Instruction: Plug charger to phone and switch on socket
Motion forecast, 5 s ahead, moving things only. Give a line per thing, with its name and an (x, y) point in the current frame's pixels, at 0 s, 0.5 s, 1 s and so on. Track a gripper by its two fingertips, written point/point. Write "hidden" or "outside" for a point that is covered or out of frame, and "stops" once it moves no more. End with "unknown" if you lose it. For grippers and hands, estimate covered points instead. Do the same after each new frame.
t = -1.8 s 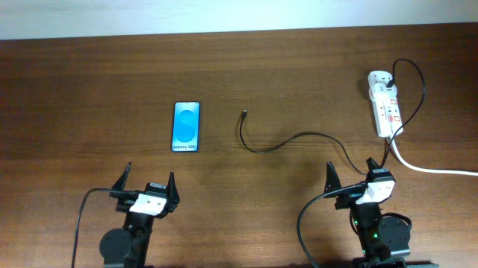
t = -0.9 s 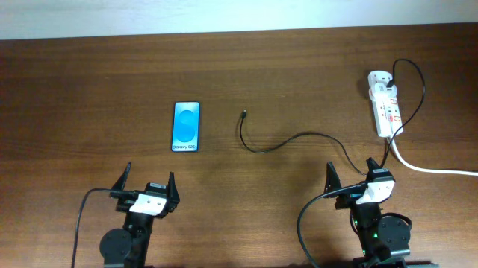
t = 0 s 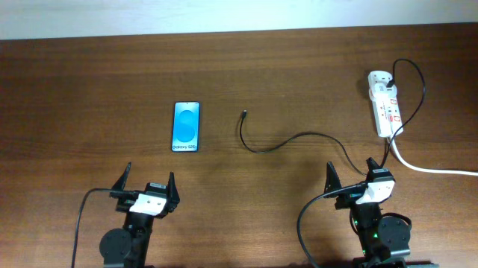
robot's left gripper: (130, 165)/(170, 174) (130, 165)/(170, 174) (130, 165)/(170, 174) (130, 165)/(170, 174) (130, 165)/(170, 174) (130, 165)/(170, 174) (130, 165)/(170, 174) (130, 165)/(170, 174) (134, 158)/(176, 169) (140, 100)/(181, 122) (162, 105)/(194, 116)
robot's right gripper: (330, 163)/(367, 159) (330, 163)/(367, 159) (330, 163)/(367, 159) (330, 163)/(367, 159) (330, 163)/(367, 159) (330, 163)/(367, 159) (330, 163)/(367, 159) (330, 163)/(367, 159) (328, 163)/(366, 157) (338, 138)/(381, 132) (331, 119)/(373, 115)

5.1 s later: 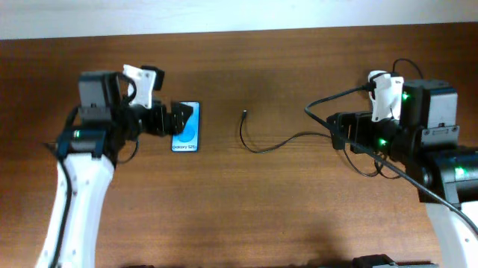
blue-screen smartphone: (186, 127) (186, 127) (186, 127) (186, 127) (186, 127) (191, 129) (192, 126) (192, 114) (197, 98) (219, 92) (228, 91)
robot's left gripper: (159, 105)/(190, 109) (166, 101)/(200, 101) (170, 115)/(202, 117) (172, 123)/(203, 124) (174, 126)/(205, 127) (177, 130)/(208, 127) (180, 130)/(206, 123) (181, 126)/(205, 120) (186, 96)/(210, 87) (216, 99)/(232, 78) (226, 106)/(239, 81)
robot's right gripper: (328, 121)/(369, 117) (326, 127)/(366, 123) (320, 129)/(359, 127) (320, 129)/(358, 127) (320, 129)/(358, 127) (320, 131)/(358, 129) (320, 131)/(358, 129) (320, 130)/(358, 128) (317, 120)/(355, 119) (317, 103)/(351, 118) (277, 91)/(301, 102)

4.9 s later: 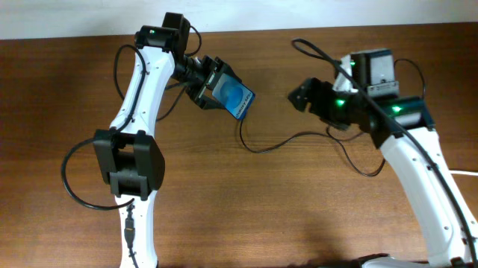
blue-screen smartphone: (226, 89) (233, 97) (234, 96) (235, 96) (242, 93) (273, 84) (305, 75) (300, 47) (283, 26) (279, 23) (278, 22)
robot's left gripper: (226, 105)/(239, 80) (235, 111)/(247, 86) (235, 111)/(247, 86) (240, 110)/(251, 84) (241, 110)/(251, 84) (241, 110)/(251, 83) (241, 105)/(259, 72) (265, 63)/(274, 37) (270, 31)/(274, 12) (271, 19)/(272, 8) (272, 13)/(272, 13)
robot's right gripper: (289, 95)/(315, 108) (247, 95)/(271, 106) (249, 91)/(272, 102) (253, 92)/(271, 101) (249, 97)/(255, 100) (250, 97)/(251, 97) (293, 86)/(293, 86) (317, 43)/(317, 43) (278, 30)/(278, 31) (282, 26)/(282, 27) (276, 26)/(276, 26)

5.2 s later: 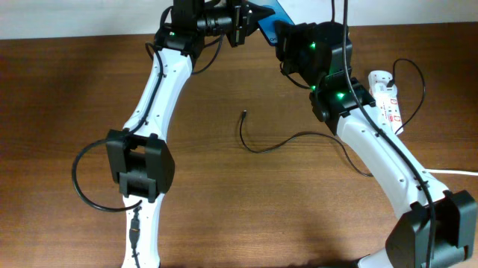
blue-screen smartphone: (277, 22) (252, 40) (227, 59) (197, 87) (170, 87) (165, 86) (166, 86) (168, 85) (176, 75) (198, 69) (226, 64)
robot's left gripper: (272, 14)/(272, 13) (263, 30)/(263, 29) (227, 48)/(227, 47) (194, 87)/(195, 87) (168, 81)/(168, 80) (168, 79)/(168, 79) (168, 79)/(169, 79) (168, 80)/(169, 80) (173, 74)/(173, 74) (202, 57)/(202, 57) (230, 49)/(230, 49)
robot's right gripper: (276, 25)/(276, 27) (285, 20)/(291, 48) (304, 61)/(323, 79) (286, 98)/(300, 103) (248, 107)/(259, 111) (242, 116)/(250, 119) (237, 118)/(245, 121) (238, 118)/(242, 119) (254, 106)/(254, 106) (274, 116)/(274, 116) (244, 120)/(244, 120)

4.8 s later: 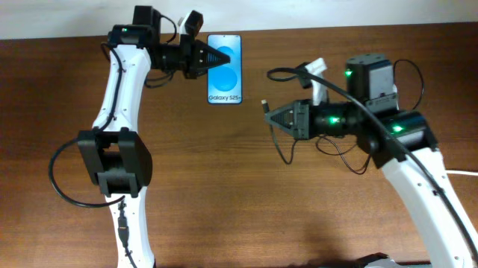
blue-screen smartphone: (225, 69) (227, 57) (228, 38) (234, 34) (235, 33) (234, 32) (234, 31) (234, 31) (236, 32) stops
black charger cable: (336, 145) (321, 140) (312, 133) (311, 130) stops
robot's left gripper: (229, 58)/(229, 58) (231, 46)/(231, 46) (231, 27)/(231, 27) (236, 24)/(236, 24) (244, 23)/(244, 23) (236, 20)/(236, 20) (236, 21)/(236, 21) (236, 21)/(236, 21) (239, 22)/(239, 22) stops
robot's right gripper: (265, 118)/(266, 118) (228, 125)/(229, 125) (223, 98)/(223, 98) (238, 88)/(238, 88) (237, 89)/(237, 89) (234, 87)/(234, 87) (237, 83)/(237, 83) (238, 84)/(239, 84) (237, 85)/(237, 85) (238, 84)/(239, 84) (242, 83)/(242, 83)

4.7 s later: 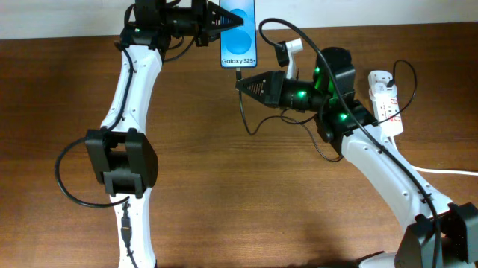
blue-screen smartphone: (238, 33) (240, 32) (241, 32) (244, 31) (244, 31) (244, 34) (242, 47) (235, 71) (225, 98) (221, 117) (222, 118)
black charger cable: (308, 130) (309, 130) (309, 130) (311, 130) (311, 130) (310, 130) (308, 134) (309, 139) (313, 143) stops
robot's left gripper: (242, 23)/(242, 22) (242, 22)/(242, 22) (245, 22)/(246, 22) (248, 22)/(248, 22) (248, 22)/(248, 22) (254, 27)/(254, 27) (244, 29)/(244, 28) (244, 65)/(244, 64) (231, 101)/(232, 101) (224, 110)/(225, 110) (223, 111)/(224, 111)
robot's right gripper: (239, 84)/(240, 84) (242, 83)/(242, 83) (242, 81)/(243, 81) (247, 80)/(247, 80) (247, 80)/(247, 80) (251, 73)/(255, 76) (264, 75)/(272, 84) (268, 100)/(286, 113) (290, 113)/(322, 120) (299, 116)/(333, 121) (299, 117)/(334, 122)

